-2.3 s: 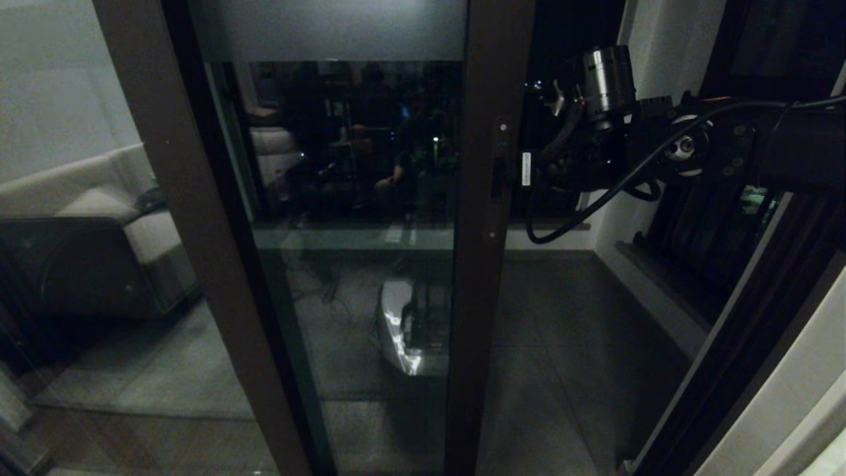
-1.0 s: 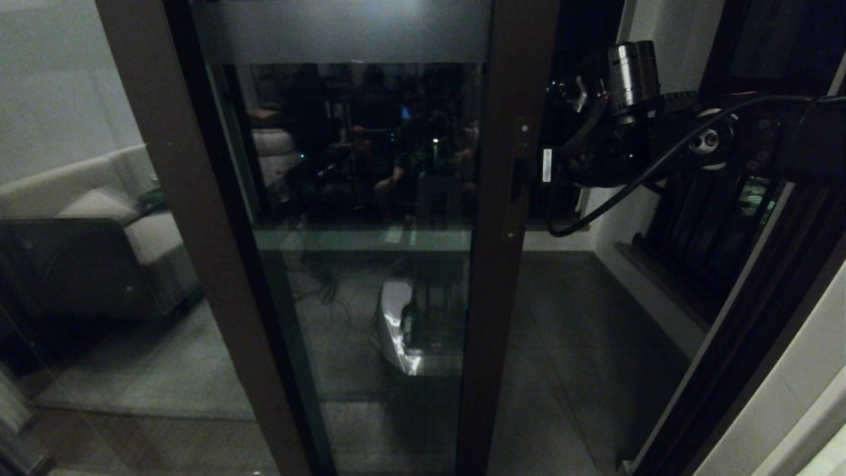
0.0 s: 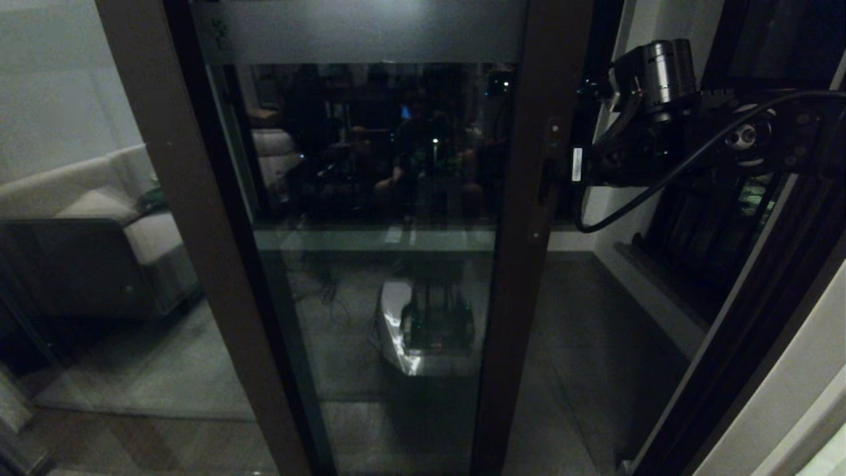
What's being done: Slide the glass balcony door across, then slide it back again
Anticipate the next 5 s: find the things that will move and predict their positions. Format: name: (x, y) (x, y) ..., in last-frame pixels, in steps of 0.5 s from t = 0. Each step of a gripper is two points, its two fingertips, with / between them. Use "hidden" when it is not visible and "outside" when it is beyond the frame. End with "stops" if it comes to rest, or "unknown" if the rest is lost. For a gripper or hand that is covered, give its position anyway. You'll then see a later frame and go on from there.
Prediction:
sliding glass door: (287, 222) (298, 222) (311, 222) (325, 222) (335, 221) (344, 221) (352, 221) (364, 221) (378, 221) (392, 221) (401, 220)
robot's right gripper: (581, 164)/(583, 164) (595, 165)/(597, 165) (611, 169)/(613, 169) (625, 171)/(627, 171) (641, 170)/(643, 170) (653, 171)/(656, 171) (667, 170)/(669, 170) (683, 173)/(685, 173) (701, 172)/(703, 172) (713, 172)/(715, 172) (730, 172)/(732, 172)

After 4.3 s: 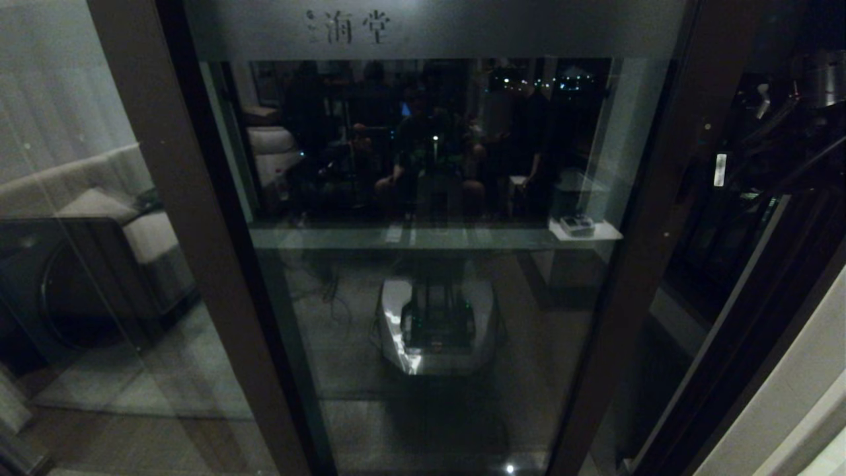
sliding glass door: (389, 221) (398, 220) (408, 220) (420, 219) (433, 219) (440, 219) (450, 219) (464, 219) (468, 220) stops
robot's right gripper: (709, 172)/(711, 172) (723, 172)/(725, 172) (741, 173)/(743, 173) (756, 177)/(759, 177) (773, 172)/(776, 172) (782, 176)/(785, 176) (792, 176)/(795, 176) (798, 176)/(800, 176) (797, 178)/(800, 178) (804, 181)/(807, 181) (806, 180)/(808, 180)

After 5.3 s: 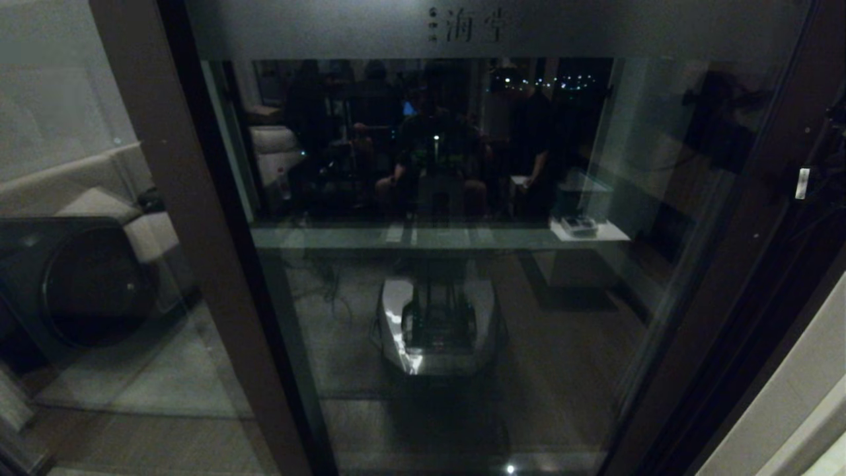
robot's right gripper: (807, 180)/(809, 180) (816, 183)/(819, 183) (821, 179)/(824, 179) (819, 162)/(822, 162) (794, 180)/(797, 180) (809, 173)/(812, 173) (783, 178)/(786, 178) (767, 175)/(770, 175) (757, 169)/(760, 169) stops

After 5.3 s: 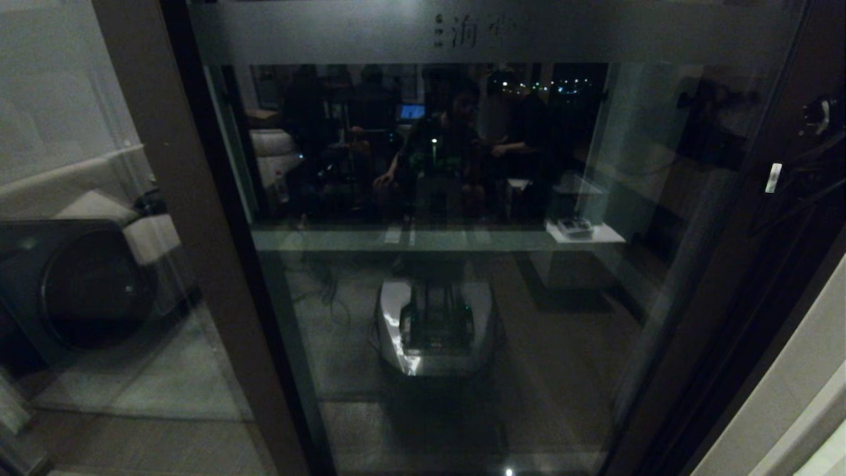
sliding glass door: (476, 222) (478, 223) (492, 222) (499, 221) (504, 221) (505, 222) (506, 222) (508, 222) stops
robot's right gripper: (758, 174)/(760, 174) (762, 175)/(765, 175) (769, 176)/(772, 176) (768, 178)/(771, 179) (769, 179)/(772, 180) (773, 179)/(776, 180) (775, 179)/(778, 179) (779, 179)/(781, 179) (779, 178)/(781, 178) (791, 172)/(794, 172) (815, 160)/(818, 161)

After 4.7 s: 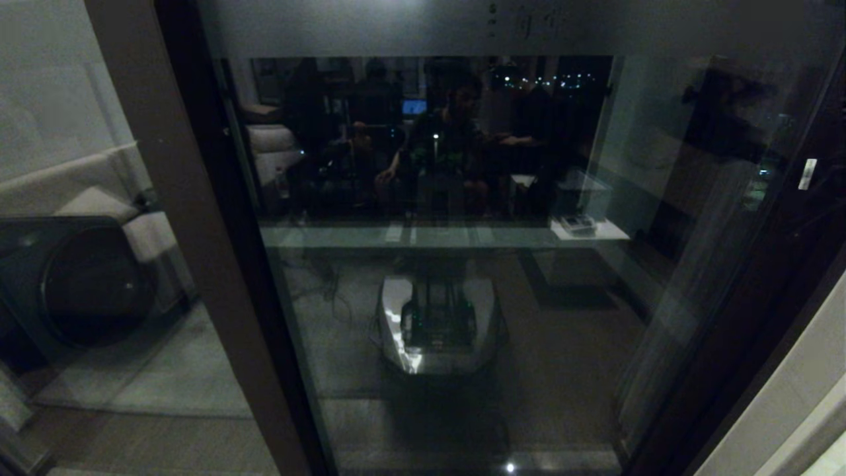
robot's right gripper: (799, 167)/(802, 168) (827, 153)/(829, 153) (819, 163)/(822, 163) (815, 162)/(817, 162) (818, 162)/(821, 162) (811, 167)/(814, 167) (793, 161)/(795, 161) (785, 162)/(787, 162) (775, 164)/(777, 164) (766, 162)/(768, 162) (760, 165)/(762, 165)

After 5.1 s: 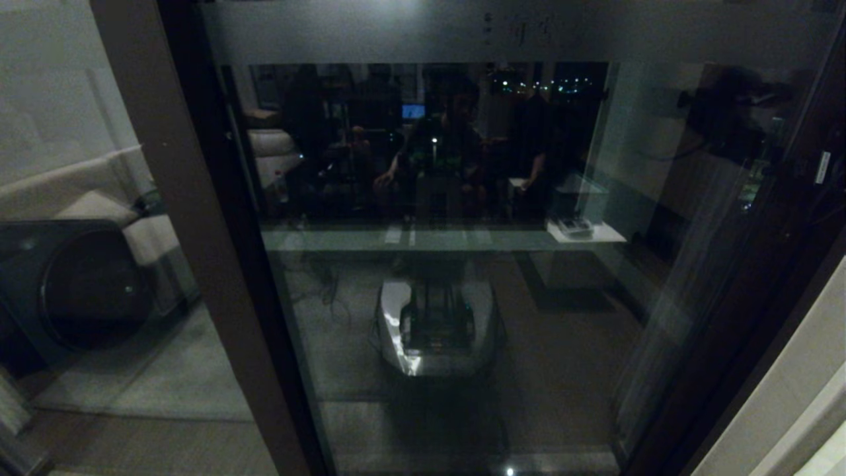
sliding glass door: (510, 222) (510, 222) (509, 221) (508, 220) (503, 219) (497, 219) (493, 219) (489, 219) (480, 219) (477, 219) (470, 219)
robot's right gripper: (760, 166)/(762, 166) (753, 172)/(754, 172) (749, 169)/(751, 169) (749, 169)/(751, 170) (747, 170)/(748, 171) (744, 172)/(745, 172) (739, 173)/(741, 173) (731, 174)/(733, 174) (727, 175)/(729, 175) (719, 179)/(721, 179) (711, 181)/(712, 182)

